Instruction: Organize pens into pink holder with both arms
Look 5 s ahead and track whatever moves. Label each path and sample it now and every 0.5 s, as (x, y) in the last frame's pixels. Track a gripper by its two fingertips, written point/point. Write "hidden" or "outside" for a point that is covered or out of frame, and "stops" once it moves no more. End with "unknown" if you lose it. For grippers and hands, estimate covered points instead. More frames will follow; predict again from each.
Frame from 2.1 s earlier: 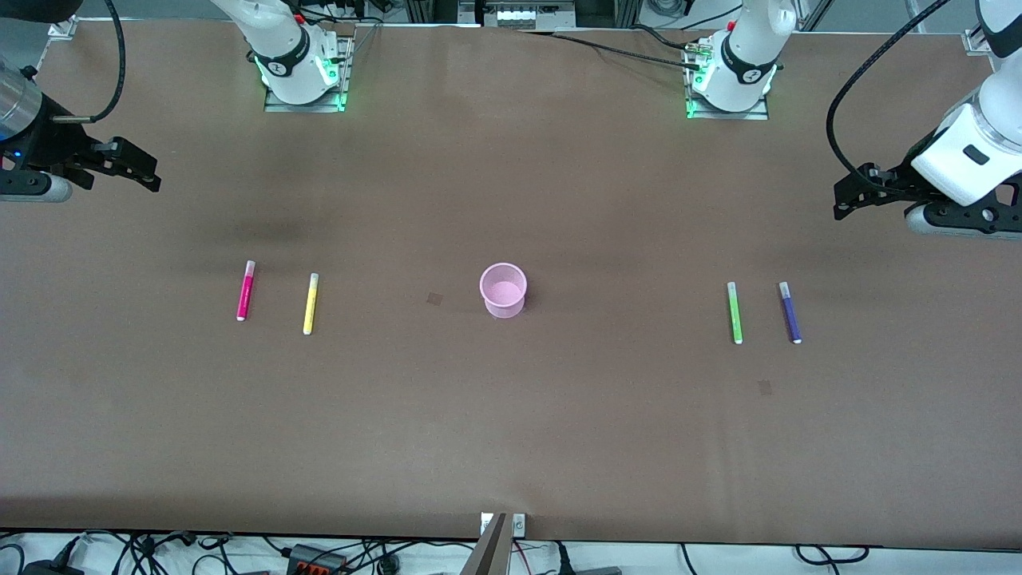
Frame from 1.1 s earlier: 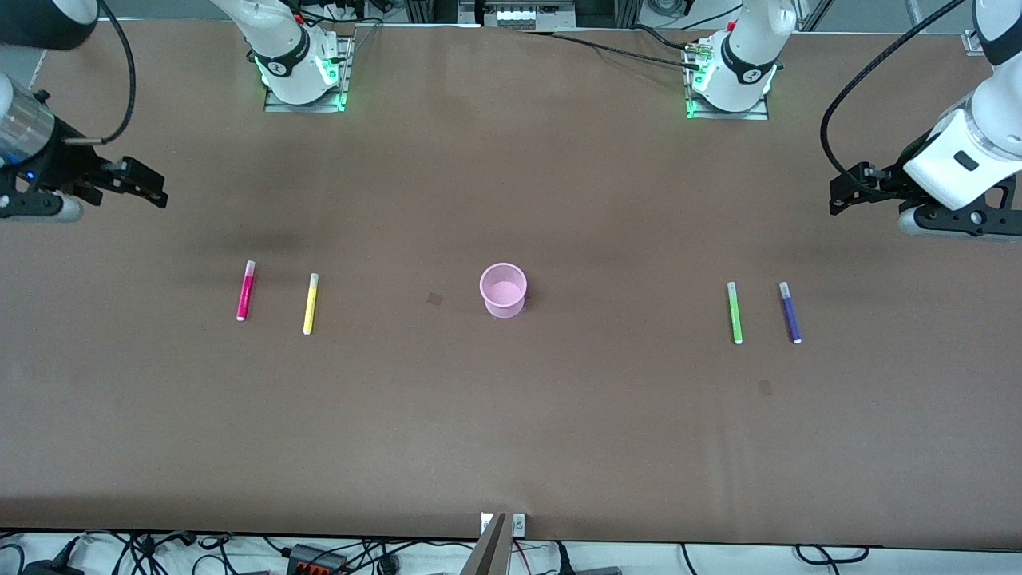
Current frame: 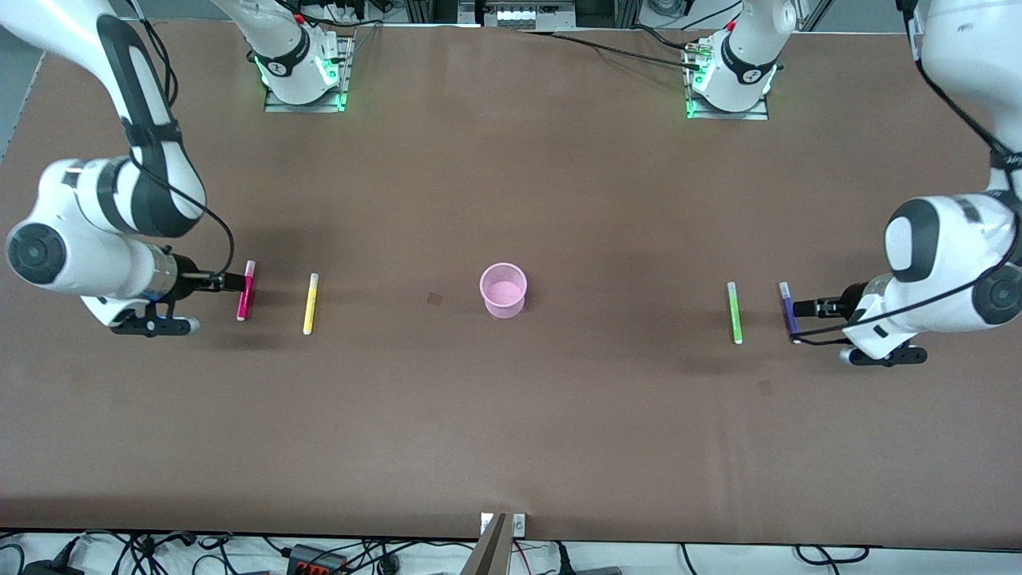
pink pen: (246, 291) (246, 291) (246, 291) (243, 292) (237, 294) (231, 297) (241, 299) (301, 301) (311, 307) stops
purple pen: (789, 313) (789, 313) (789, 313) (789, 313) hidden hidden hidden (508, 266) (489, 281) (494, 282) (499, 282)
robot's left gripper: (795, 310)/(839, 308) (779, 326)/(815, 325) (779, 329)/(805, 329) (786, 332)/(794, 332) (786, 324)/(795, 325) (687, 288)/(695, 292) (575, 249)/(582, 255) (493, 267)/(497, 276) (470, 273)/(472, 282) (467, 266)/(467, 274) (478, 276)/(478, 284)
robot's right gripper: (196, 285)/(241, 286) (227, 299)/(266, 302) (221, 302)/(258, 303) (230, 302)/(253, 303) (238, 303)/(246, 303) (228, 311)/(236, 310) (242, 316)/(250, 313) (306, 317)/(313, 311) (315, 321)/(321, 314) stops

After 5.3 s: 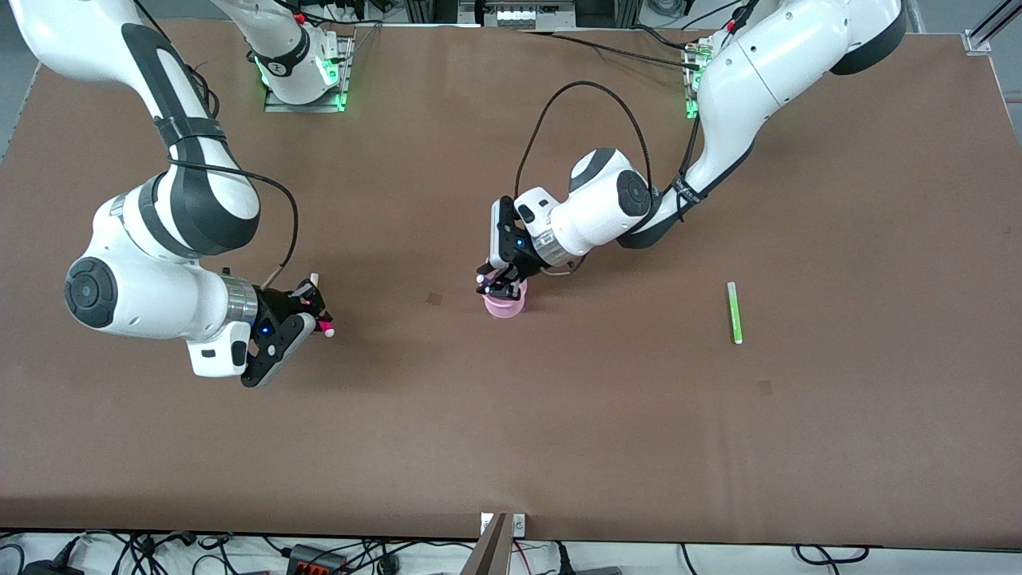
pink pen: (313, 311) (337, 311) (381, 304) (468, 285) (507, 283) (519, 277) (527, 274) (528, 276) (524, 281) stops
robot's left gripper: (480, 274)/(480, 290) (489, 254)/(489, 297) (575, 257)/(575, 306) (656, 264)/(666, 313) (706, 271)/(744, 312) (758, 252)/(811, 290) (791, 232)/(860, 252) (839, 222)/(907, 231) (839, 215)/(905, 222) stops
robot's right gripper: (320, 325)/(326, 318) (328, 324)/(334, 317) (394, 313)/(399, 304) (487, 295)/(491, 285) (528, 284)/(531, 275) (537, 275)/(538, 266) (540, 270)/(541, 261) (541, 274)/(542, 265) (535, 279)/(536, 271) stops

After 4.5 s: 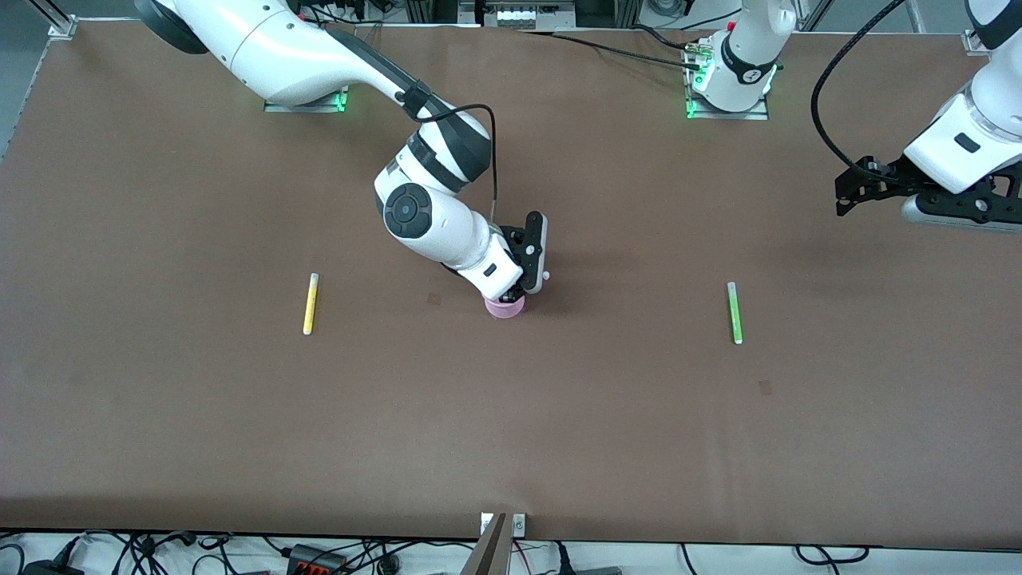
robot's right gripper: (533, 282)/(534, 273) (531, 285)/(532, 276) (530, 289)/(531, 280) (526, 290)/(527, 282) (522, 292)/(523, 284) (522, 293)/(523, 284) (521, 306)/(526, 271) (513, 300)/(531, 254) (428, 298)/(465, 260) (323, 292)/(368, 271) (214, 276)/(268, 266)

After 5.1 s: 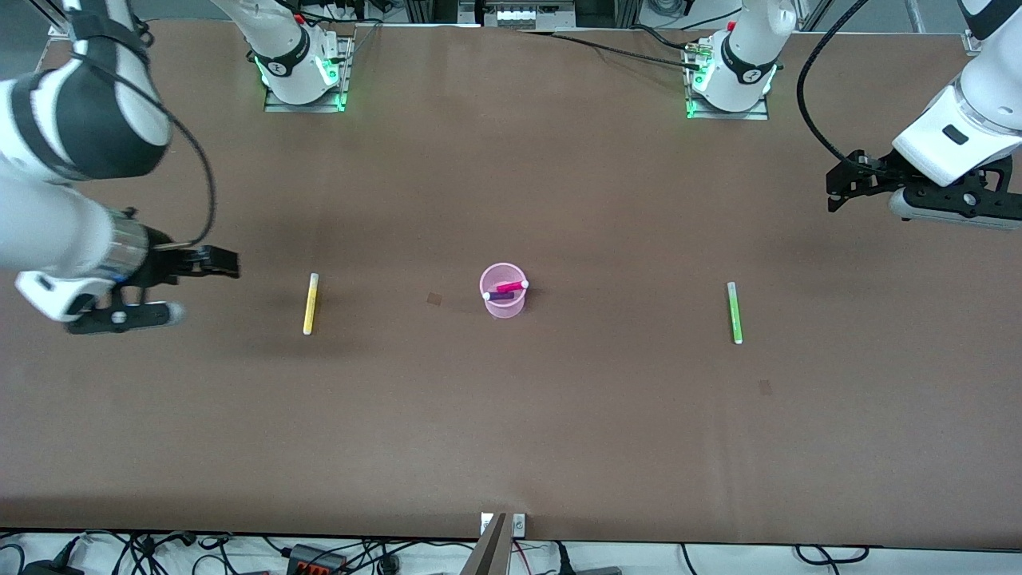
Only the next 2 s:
robot's right gripper: (180, 278)/(237, 272) (83, 264)/(146, 268) (52, 240)/(118, 243) (55, 217)/(119, 221) (78, 196)/(139, 198)

